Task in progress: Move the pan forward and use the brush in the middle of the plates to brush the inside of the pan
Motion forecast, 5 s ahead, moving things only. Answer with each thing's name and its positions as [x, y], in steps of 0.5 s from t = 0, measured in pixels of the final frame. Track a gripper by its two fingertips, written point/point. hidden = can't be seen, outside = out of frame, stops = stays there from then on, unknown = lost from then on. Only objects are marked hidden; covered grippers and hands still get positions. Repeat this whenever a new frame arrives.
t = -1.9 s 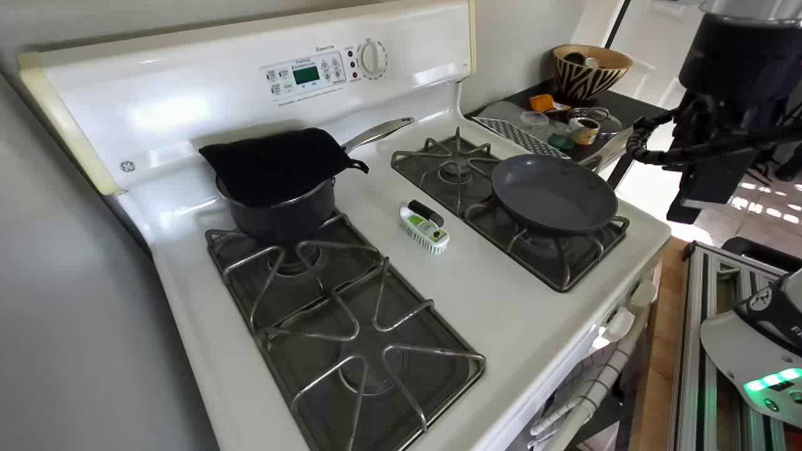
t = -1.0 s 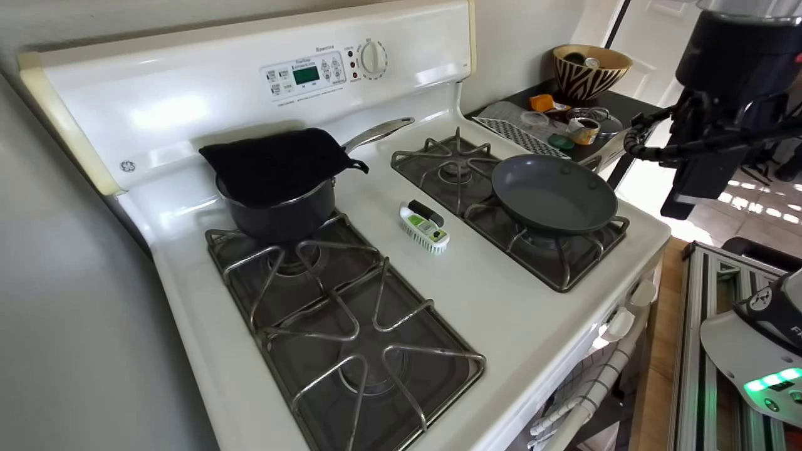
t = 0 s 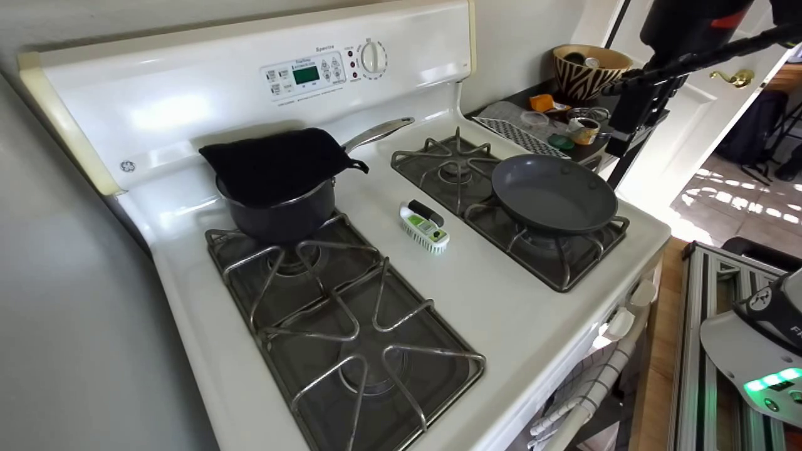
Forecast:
dark gray frying pan: [559, 189] [559, 189] [559, 189] [559, 189] [559, 189] [559, 189] [556, 189] [551, 182] [545, 170] [539, 162] [531, 157]
gripper: [642, 124]/[614, 153] [630, 132]/[597, 159] [580, 144]/[544, 163] [541, 155]/[505, 170] [517, 158]/[480, 169] [507, 172]/[477, 179] [502, 176]/[478, 182] [494, 178]/[482, 181] [488, 176]/[485, 176] [484, 167]/[484, 167] [478, 164]/[478, 164]

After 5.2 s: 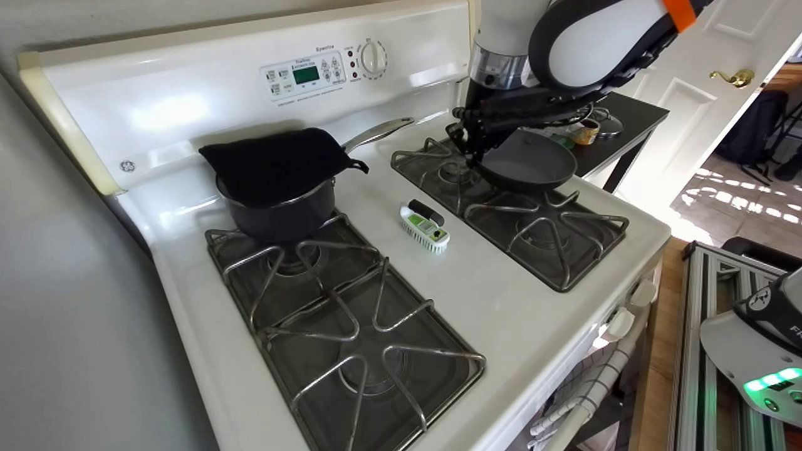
dark gray frying pan: [526, 155] [512, 153] [504, 153] [494, 150] [489, 149] [484, 148] stops
gripper: [473, 165]/[473, 165] [461, 163]/[461, 163] [453, 162]/[453, 162] [444, 159]/[444, 159] [438, 156]/[438, 156] [438, 158]/[427, 161] [443, 152]/[406, 161] [453, 145]/[409, 156] [456, 145]/[411, 156] [447, 166]/[399, 176] [459, 186]/[414, 204]

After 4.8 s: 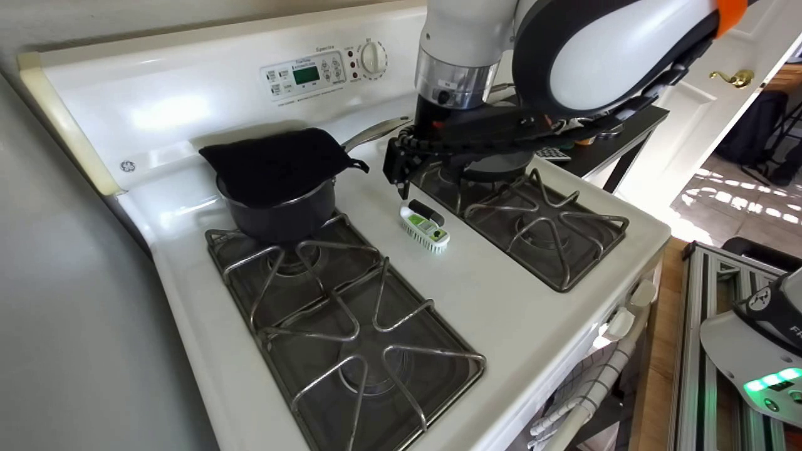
white and green scrub brush: [425, 227] [425, 227] [425, 227] [425, 227] [421, 228] [426, 222] [439, 198] [456, 165] [471, 145] [484, 138] [499, 141]
gripper: [452, 180]/[405, 194] [460, 190]/[417, 210] [447, 189]/[406, 211] [434, 197]/[396, 217] [417, 210]/[405, 217] [417, 209]/[410, 213] [438, 168]/[430, 172] [462, 129]/[455, 132] [467, 125]/[460, 128] [484, 114]/[476, 116] [500, 126]/[493, 128]

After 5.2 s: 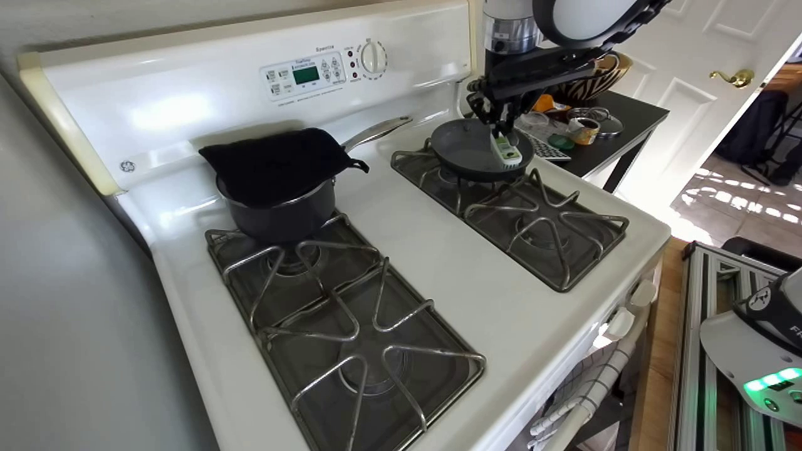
white and green scrub brush: [505, 147] [513, 149] [506, 146] [492, 142] [487, 145] [484, 149] [481, 153] [479, 149] [478, 145] [473, 142] [465, 147]
gripper: [506, 132]/[499, 134] [514, 137]/[507, 139] [508, 136]/[501, 137] [495, 130]/[488, 131] [475, 130]/[468, 131] [462, 138]/[455, 139] [481, 143]/[474, 145] [496, 138]/[489, 140] [488, 129]/[481, 131] [473, 128]/[467, 130] [460, 137]/[453, 138]

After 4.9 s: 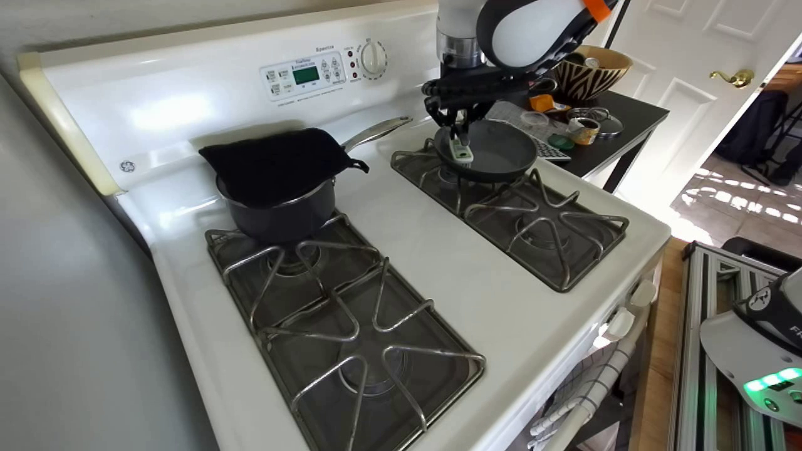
white and green scrub brush: [461, 145] [474, 150] [494, 148] [485, 141] [471, 140] [461, 138] [446, 149] [431, 163] [416, 177] [412, 195] [409, 213]
gripper: [462, 135]/[455, 136] [473, 141]/[466, 143] [496, 135]/[489, 138] [488, 126]/[482, 128] [473, 127]/[467, 128] [464, 130]/[457, 131] [452, 105]/[445, 106] [425, 118]/[417, 120] [413, 159]/[405, 162] [406, 185]/[400, 189] [407, 194]/[398, 199]

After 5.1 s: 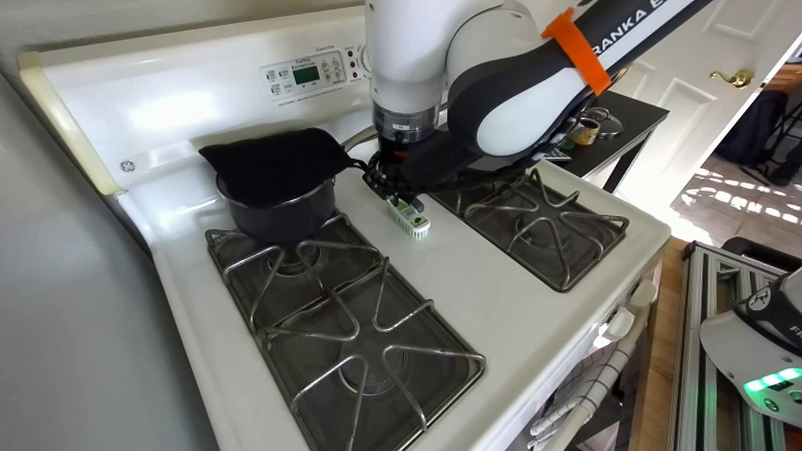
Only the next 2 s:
gripper: [408, 193]/[396, 201] [417, 170]/[380, 193] [440, 125]/[395, 150] [453, 90]/[403, 115] [455, 86]/[405, 110]

